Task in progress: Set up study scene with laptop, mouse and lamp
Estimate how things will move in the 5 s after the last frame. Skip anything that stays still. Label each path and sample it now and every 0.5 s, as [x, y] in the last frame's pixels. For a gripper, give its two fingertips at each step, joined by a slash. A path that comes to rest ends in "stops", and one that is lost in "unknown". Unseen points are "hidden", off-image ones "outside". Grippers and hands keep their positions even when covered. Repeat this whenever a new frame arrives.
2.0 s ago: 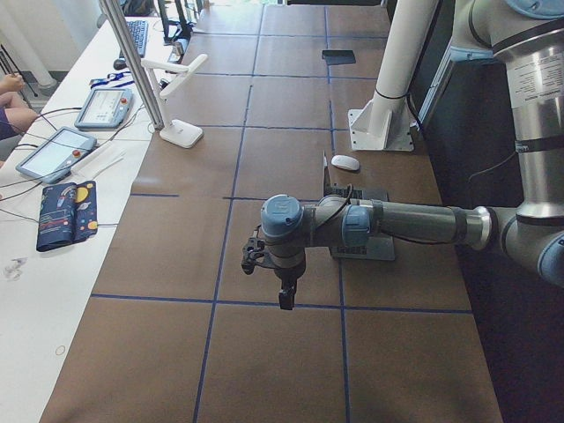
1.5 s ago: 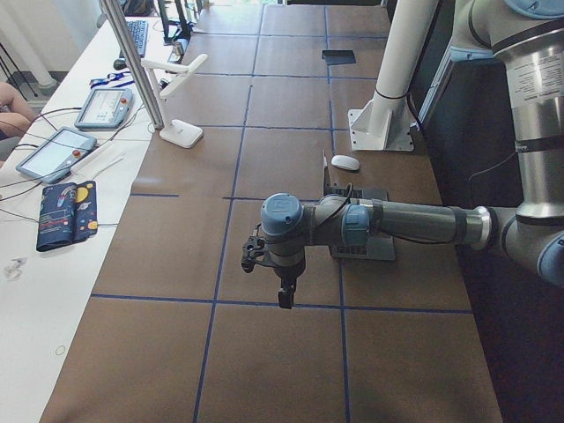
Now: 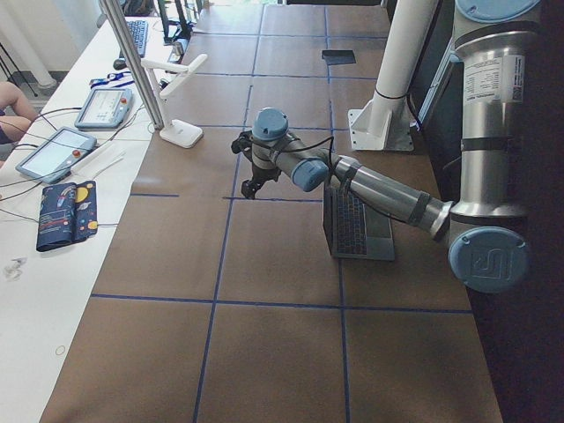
grey open laptop: [352, 217] [352, 217] [352, 217] [351, 214] [346, 207] [325, 196] [293, 183] [272, 173] [253, 162] [233, 151] [230, 150]
robot's left gripper: [253, 196]/[274, 181] [284, 175]/[309, 163] [305, 187]/[331, 181] [316, 195]/[333, 191] [317, 183]/[318, 183] [302, 164]/[303, 164] [266, 148]/[267, 148] [230, 128]/[231, 128] [210, 116]/[212, 116] [206, 119]/[207, 119] [199, 121]/[207, 120]

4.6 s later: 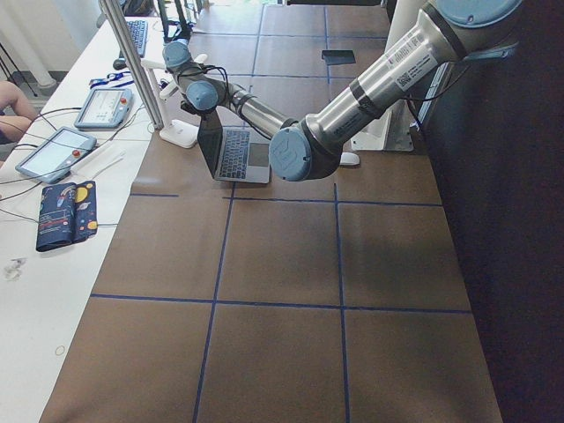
robot's left gripper: [205, 119]/[207, 119] [197, 120]/[207, 120] [184, 127]/[204, 124] [185, 172]/[208, 159] [188, 219]/[208, 199] [226, 259]/[237, 232] [235, 260]/[244, 233] [235, 259]/[244, 232] stops
robot's right gripper: [291, 7]/[290, 0] [291, 7]/[290, 0] [291, 7]/outside [290, 6]/outside [288, 8]/[287, 3] [296, 18]/[298, 13] [312, 33]/[314, 27] [323, 45]/[324, 40] [329, 50]/[328, 44] [331, 53]/[330, 48] [331, 54]/[330, 52]

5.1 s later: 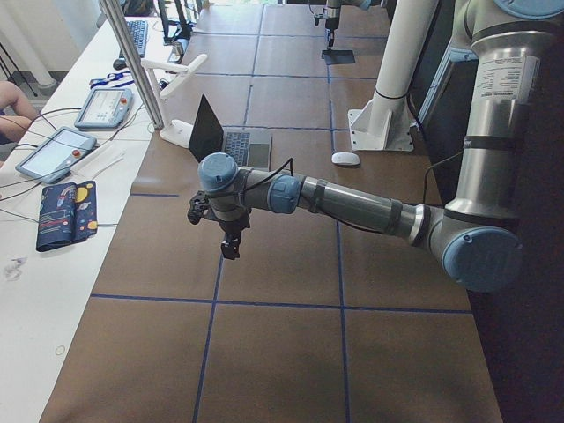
black mouse pad: [338, 57] [329, 63] [321, 68] [301, 77] [276, 87] [265, 95] [254, 102] [243, 110] [244, 112] stops
robot's left gripper: [237, 256]/[246, 229] [237, 255]/[246, 228] [237, 254]/[246, 227] [236, 254]/[246, 227] [236, 253]/[246, 226] [236, 252]/[246, 226] [236, 253]/[246, 226] [236, 253]/[246, 226] [236, 252]/[246, 225] [236, 251]/[246, 225] [234, 244]/[246, 218]
robot's right gripper: [331, 54]/[330, 52] [330, 54]/[330, 54] [319, 61]/[319, 61] [292, 69]/[292, 69] [268, 77]/[268, 77] [243, 96]/[243, 96] [234, 98]/[234, 98] [233, 100]/[233, 100] [236, 104]/[236, 104] [241, 104]/[241, 104] [239, 100]/[242, 95]

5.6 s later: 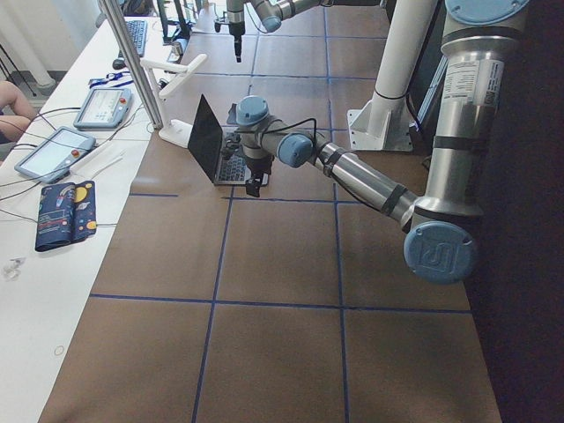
white computer mouse: hidden hidden hidden [345, 159] [345, 159] [341, 157] [335, 154] [308, 137] [280, 117] [257, 103] [253, 106]
robot's left gripper: [258, 196]/[269, 175] [297, 173]/[302, 156] [332, 168]/[334, 151] [351, 166]/[353, 150] [351, 165]/[352, 151] [348, 165]/[349, 155] [341, 162]/[341, 152] [316, 138]/[316, 128] [286, 117]/[287, 107] [259, 110]/[260, 100] [252, 112]/[254, 101]
robot's right gripper: [242, 64]/[243, 55] [267, 30]/[263, 21] [295, 9]/[290, 2] stops

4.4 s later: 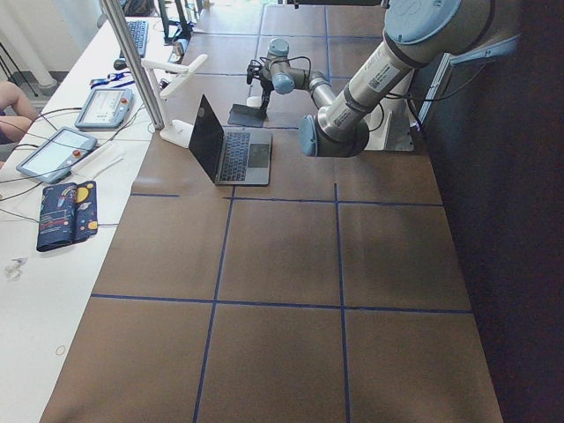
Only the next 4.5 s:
robot's left gripper: [263, 110]/[264, 100] [253, 111]/[254, 101] [251, 112]/[253, 97] [260, 119]/[262, 104] [266, 147]/[274, 132] [249, 205]/[262, 186] [248, 276]/[260, 249] [267, 311]/[275, 281] stops

